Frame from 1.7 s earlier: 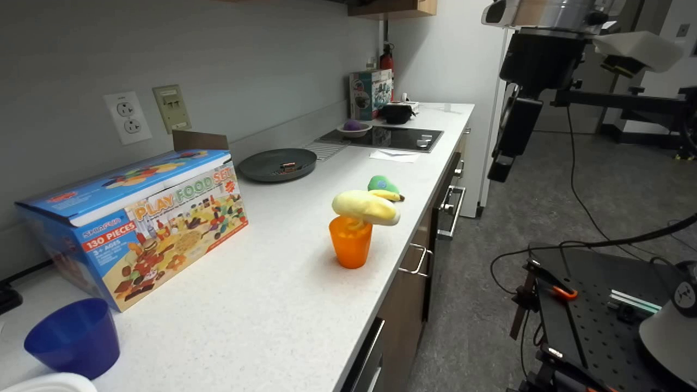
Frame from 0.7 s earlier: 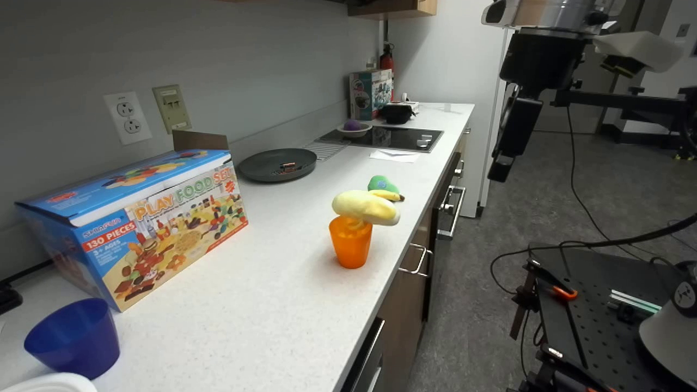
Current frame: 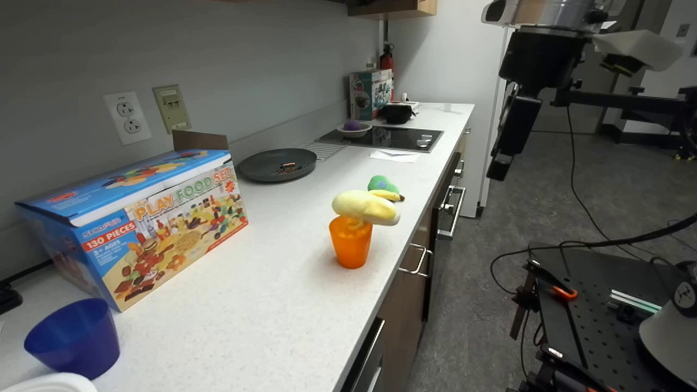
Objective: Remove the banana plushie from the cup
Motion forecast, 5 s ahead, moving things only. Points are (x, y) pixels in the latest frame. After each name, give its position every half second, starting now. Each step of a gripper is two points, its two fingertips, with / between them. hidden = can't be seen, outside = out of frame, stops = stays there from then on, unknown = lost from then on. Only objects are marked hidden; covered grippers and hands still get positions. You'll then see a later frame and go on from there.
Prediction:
yellow banana plushie: (366, 208) (366, 208) (366, 208) (366, 208) (366, 208) (366, 207) (365, 202) (357, 170) (360, 152) (364, 142) (362, 153)
gripper: (497, 155)/(494, 175) (459, 152)/(447, 167) (429, 151)/(421, 167) (409, 171)/(400, 187) (387, 186)/(377, 206) (378, 191)/(369, 211) (375, 201)/(372, 207) (363, 169)/(361, 171) (368, 145)/(365, 145) (370, 142)/(367, 142) (368, 154)/(365, 155)

